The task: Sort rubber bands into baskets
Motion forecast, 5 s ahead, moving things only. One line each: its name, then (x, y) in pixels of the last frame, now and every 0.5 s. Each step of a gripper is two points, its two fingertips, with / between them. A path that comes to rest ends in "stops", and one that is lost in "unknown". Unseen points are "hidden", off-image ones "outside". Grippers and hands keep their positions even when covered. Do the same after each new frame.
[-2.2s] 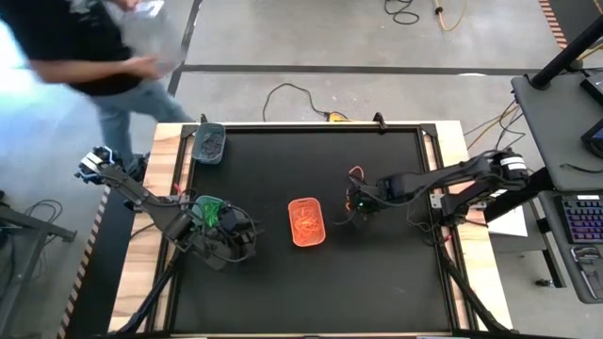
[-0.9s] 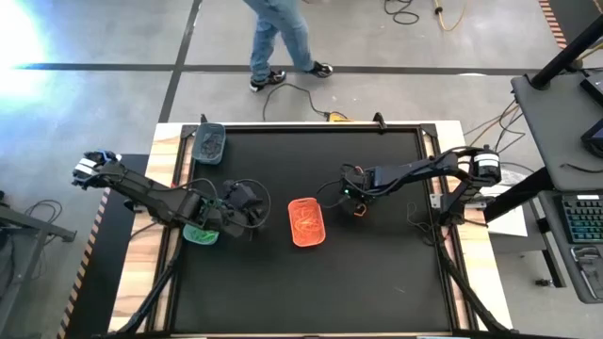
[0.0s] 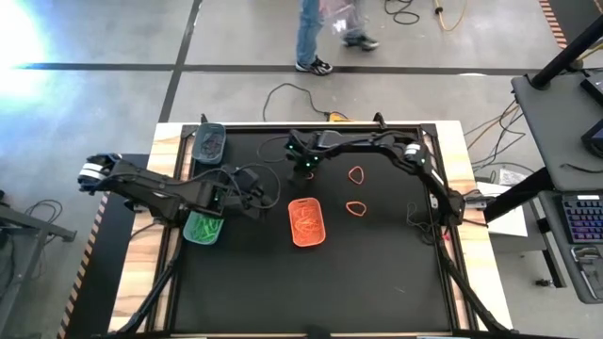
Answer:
orange rubber band: (301, 175) (301, 175) (301, 175) (303, 175) (304, 174) (305, 177) (307, 191) (308, 205) (309, 213) stops
left gripper: (262, 213)/(264, 203) (261, 191)/(263, 183) (255, 179)/(260, 171) (270, 178)/(273, 172) (284, 178)/(286, 173) (296, 180)/(297, 177) (299, 193)/(300, 190) (301, 207)/(302, 204) (303, 215)/(305, 210) (302, 218)/(307, 209) (301, 216)/(304, 204)
right gripper: (306, 175)/(305, 172) (307, 168)/(301, 162) (328, 166)/(322, 158) (340, 171)/(335, 163) (352, 176)/(348, 168) (362, 180)/(358, 172) (360, 180)/(358, 172) (359, 180)/(357, 173) (359, 180)/(357, 173) (358, 177)/(356, 172) (358, 174)/(356, 171)

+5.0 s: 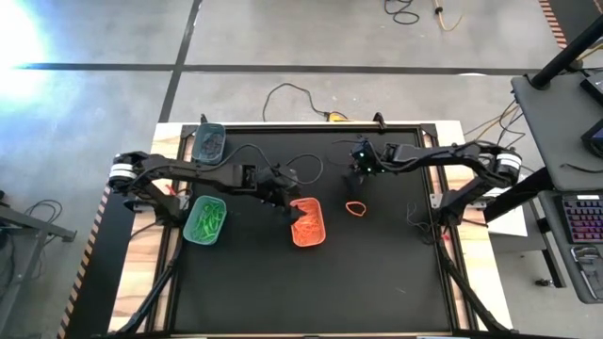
orange rubber band: hidden (357, 176) (357, 178) (357, 178) (338, 177) hidden hidden hidden hidden (288, 183) hidden
left gripper: (301, 216)/(304, 204) (283, 214)/(287, 203) (273, 213)/(276, 202) (269, 212)/(272, 200) (265, 206)/(268, 196) (262, 201)/(264, 190) (259, 197)/(261, 185) (268, 191)/(272, 182) (279, 185)/(287, 179) (286, 180)/(294, 177) (285, 179)/(289, 177)
right gripper: (358, 174)/(356, 171) (357, 173)/(355, 171) (356, 174)/(354, 172) (357, 175)/(355, 172) (339, 174)/(337, 171) (315, 175)/(313, 172) (295, 177)/(293, 175) (317, 180)/(314, 175) (348, 183)/(345, 175) (370, 181)/(366, 172) (376, 173)/(373, 164)

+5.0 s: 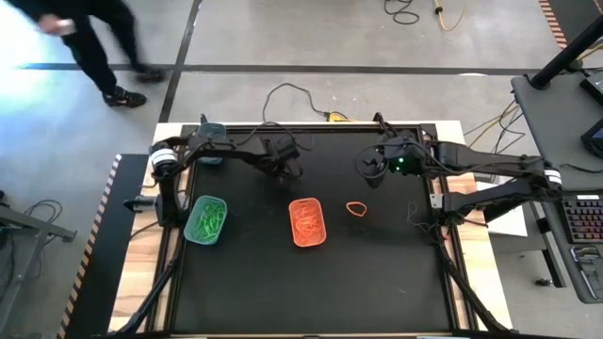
orange rubber band: hidden hidden hidden (306, 197) (311, 208) (311, 212) (308, 218) stops
orange rubber band: (356, 208) (356, 208) (356, 208) (356, 208) (356, 208) (356, 208) hidden hidden (305, 184) stops
left gripper: (285, 179)/(289, 177) (291, 184)/(294, 182) (296, 190)/(299, 188) (302, 198)/(304, 196) (306, 211)/(309, 207) (301, 213)/(305, 205) (285, 212)/(290, 202) (266, 207)/(270, 197) (252, 202)/(256, 192) (260, 199)/(265, 189) (269, 196)/(273, 186)
right gripper: (376, 173)/(373, 164) (376, 173)/(373, 164) (377, 173)/(374, 164) (374, 181)/(371, 171) (363, 205)/(360, 198) (360, 209)/(358, 205) (348, 204)/(347, 201) (326, 194)/(325, 191) (311, 186)/(310, 183) (325, 189)/(323, 182) (339, 191)/(336, 182)

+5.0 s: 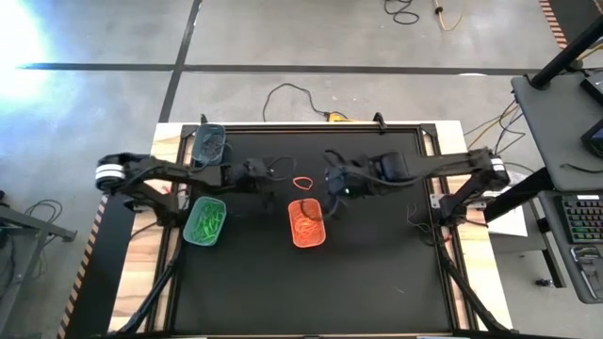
orange rubber band: (302, 183) (302, 183) (303, 183) (304, 185) (308, 197) (312, 209) (314, 219) (310, 222) stops
black rubber band: (412, 212) (412, 212) (412, 212) hidden hidden hidden hidden hidden (308, 176) stops
left gripper: (269, 196)/(273, 186) (286, 189)/(291, 179) (293, 187)/(296, 179) (295, 186)/(296, 184) (298, 199)/(300, 195) (302, 211)/(303, 207) (300, 221)/(302, 216) (279, 222)/(283, 214) (264, 226)/(269, 217) (263, 225)/(267, 215) (271, 200)/(275, 190)
right gripper: (339, 191)/(336, 182) (349, 211)/(344, 202) (383, 211)/(380, 202) (409, 217)/(405, 208) (409, 216)/(406, 209) (408, 215)/(406, 210) (400, 210)/(399, 207) (361, 190)/(360, 188) (323, 178)/(322, 175) (307, 174)/(304, 171) (317, 174)/(311, 168)

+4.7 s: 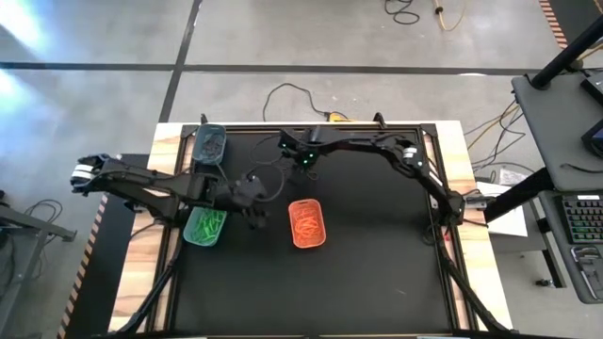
black rubber band: (307, 175) (307, 175) (307, 175) (307, 175) (305, 173) (282, 159) hidden hidden hidden hidden hidden
left gripper: (265, 223)/(269, 213) (278, 192)/(282, 181) (290, 181)/(294, 171) (295, 176)/(298, 171) (295, 173)/(297, 170) (278, 159)/(279, 156) (246, 139)/(248, 136) (228, 139)/(231, 135) (223, 152)/(229, 147) (234, 162)/(239, 156) (244, 173)/(250, 166)
right gripper: (307, 173)/(302, 169) (332, 180)/(326, 174) (359, 204)/(354, 196) (366, 216)/(362, 207) (366, 215)/(361, 206) (366, 214)/(361, 205) (366, 214)/(361, 205) (365, 213)/(360, 205) (361, 211)/(357, 203) (350, 204)/(346, 195) (340, 196)/(336, 187)

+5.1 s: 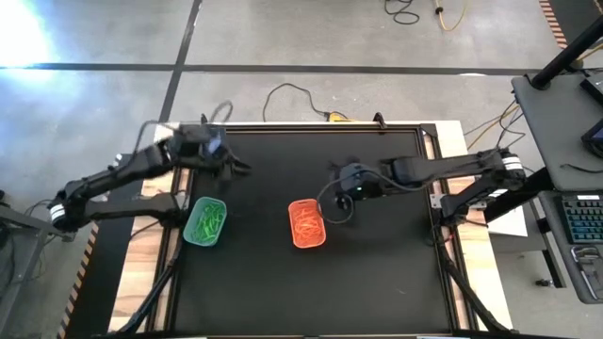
left gripper: (246, 175)/(252, 168) (249, 170)/(253, 162) (252, 166)/(255, 156) (250, 177)/(252, 167) (244, 200)/(244, 191) (241, 199)/(241, 190) (244, 204)/(244, 197) stops
right gripper: (337, 195)/(334, 186) (343, 193)/(341, 184) (350, 192)/(349, 183) (369, 195)/(368, 186) (393, 202)/(391, 191) (382, 198)/(383, 191) (381, 199)/(380, 194) (385, 203)/(385, 193) (390, 208)/(390, 191) (385, 206)/(385, 195) (381, 204)/(381, 198)

